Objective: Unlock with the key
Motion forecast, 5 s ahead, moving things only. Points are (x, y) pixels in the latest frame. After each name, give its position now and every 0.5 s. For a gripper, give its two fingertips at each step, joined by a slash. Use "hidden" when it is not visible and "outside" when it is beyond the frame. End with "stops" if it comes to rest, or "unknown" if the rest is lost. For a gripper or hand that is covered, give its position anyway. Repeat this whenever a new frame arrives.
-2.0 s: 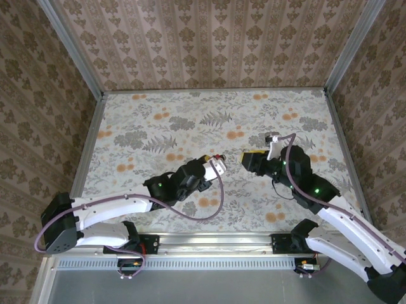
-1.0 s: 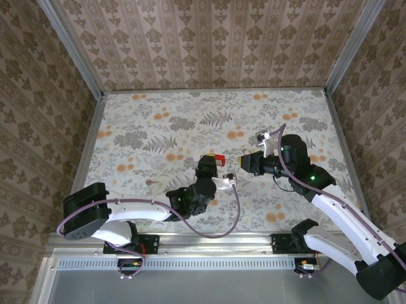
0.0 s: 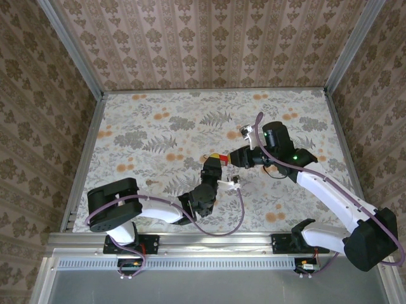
red padlock with long shackle: (219, 159) (219, 159) (219, 159) (219, 158) (220, 157) (225, 155) (226, 153) (226, 153) (227, 151) (230, 141) (234, 142)
robot's left gripper: (216, 155)/(216, 160) (216, 155)/(216, 159) (215, 155)/(215, 159) (215, 155)/(214, 159) (216, 154)/(216, 158) (221, 152)/(221, 156) (223, 149)/(223, 153) (223, 149)/(223, 153) (222, 148)/(223, 155) (216, 146)/(219, 155) (199, 141)/(208, 154)
robot's right gripper: (228, 157)/(232, 155) (231, 158)/(235, 156) (232, 157)/(236, 156) (231, 157)/(236, 156) (235, 151)/(241, 156) (233, 152)/(236, 162) (229, 153)/(230, 161) (229, 153)/(230, 158) (230, 152)/(231, 156) (235, 143)/(236, 147) (240, 143)/(241, 147)

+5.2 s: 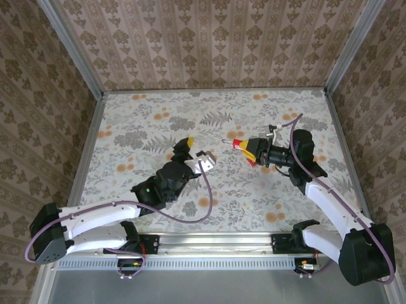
red padlock with long shackle: (235, 144) (234, 156) (233, 163) stops
robot's left gripper: (193, 140)/(204, 153) (206, 158)/(212, 175) (207, 157)/(211, 172) (215, 163)/(215, 174) (220, 164)/(221, 173) (221, 165)/(221, 169) (221, 167)/(221, 167) (219, 166)/(219, 167) (216, 165)/(217, 166) (217, 165)/(217, 166) (213, 161)/(213, 167)
robot's right gripper: (241, 146)/(242, 149) (240, 159)/(241, 162) (239, 165)/(241, 168) (238, 168)/(239, 171) (237, 169)/(239, 172) (237, 170)/(239, 172) (237, 169)/(239, 172) (237, 169)/(239, 171) stops

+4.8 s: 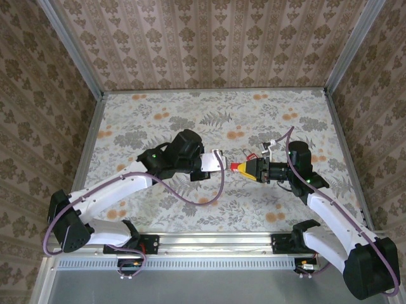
red padlock with long shackle: (232, 167) (234, 165) (234, 164) (232, 163) (229, 164) (236, 152) (239, 152) stops
robot's left gripper: (216, 165)/(216, 166) (210, 158)/(212, 169) (213, 158)/(216, 169) (217, 158)/(217, 159) (214, 158)/(215, 159) (219, 148)/(219, 149) (222, 144)/(222, 145) (220, 143)/(220, 143) (221, 145)/(221, 145) (222, 146)/(222, 146) (223, 145)/(224, 155)
robot's right gripper: (239, 168)/(241, 171) (240, 167)/(242, 170) (240, 165)/(241, 168) (237, 165)/(239, 169) (235, 166)/(236, 169) (234, 165)/(237, 169) (243, 165)/(247, 170) (251, 158)/(255, 164) (250, 144)/(251, 151) (242, 147)/(243, 149) (243, 147)/(244, 148)

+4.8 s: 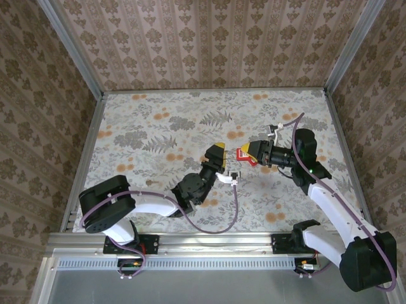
red padlock with long shackle: (239, 155) (239, 155) (239, 155) (238, 158) (235, 164) (233, 165) (233, 165) (232, 165) (225, 156) (226, 161) (228, 165)
robot's left gripper: (223, 144)/(224, 151) (218, 148)/(220, 157) (199, 142)/(205, 151) (204, 146)/(209, 156) (219, 150)/(222, 160) (222, 158)/(224, 169) (224, 164)/(225, 168) (223, 166)/(223, 166) (215, 162)/(215, 163) (215, 166)/(215, 166) (219, 166)/(219, 167)
robot's right gripper: (242, 148)/(243, 150) (242, 147)/(243, 149) (242, 148)/(244, 149) (242, 150)/(244, 150) (235, 159)/(237, 158) (235, 160)/(236, 159) (234, 159)/(236, 158) (234, 159)/(237, 156) (236, 153)/(244, 151) (235, 153)/(240, 161) (230, 158)/(233, 164)

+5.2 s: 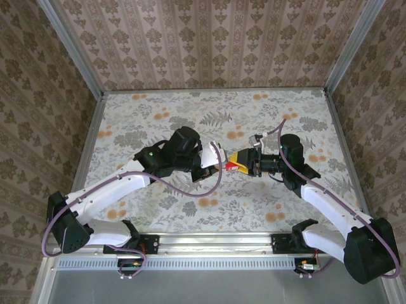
red padlock with long shackle: (228, 167) (228, 167) (230, 168) (230, 169) (230, 169) (231, 165) (232, 161) (232, 162) (233, 163) (232, 161) (221, 153)
small metal key on ring: hidden hidden hidden hidden hidden hidden hidden hidden hidden (243, 161) (235, 152)
robot's left gripper: (219, 167)/(219, 167) (219, 167)/(219, 168) (212, 155)/(218, 171) (208, 146)/(215, 162) (216, 156)/(221, 167) (212, 158)/(221, 175) (228, 155)/(234, 171) (229, 152)/(233, 164) (231, 155)/(233, 162) (228, 156)/(230, 163) (217, 141)/(219, 149)
robot's right gripper: (230, 159)/(232, 164) (231, 160)/(233, 163) (233, 162)/(235, 166) (233, 162)/(235, 166) (233, 163)/(235, 166) (234, 158)/(236, 162) (235, 154)/(237, 159) (233, 156)/(236, 161) (234, 156)/(236, 161) (245, 149)/(249, 158) (260, 144)/(265, 153)

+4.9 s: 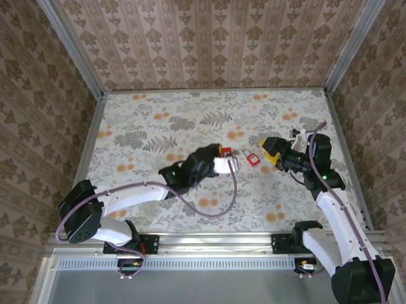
red padlock with long shackle: (224, 152) (211, 157) (218, 158) (216, 163) stops
small metal key on ring: (235, 152) hidden (229, 157) (228, 161) stops
robot's left gripper: (221, 148)/(223, 156) (210, 147)/(212, 154) (215, 156)/(217, 163) (215, 162)/(217, 169) (215, 162)/(217, 169) (215, 158)/(218, 170) (192, 133)/(204, 147) (121, 166)/(140, 157) (137, 181)/(150, 172) (144, 181)/(155, 173) (160, 178)/(171, 172)
robot's right gripper: (260, 143)/(264, 152) (260, 145)/(265, 153) (258, 149)/(263, 157) (258, 151)/(263, 159) (258, 152)/(262, 160) (258, 154)/(263, 162) (251, 157)/(258, 163) (240, 158)/(251, 162) (231, 160)/(243, 162) stops

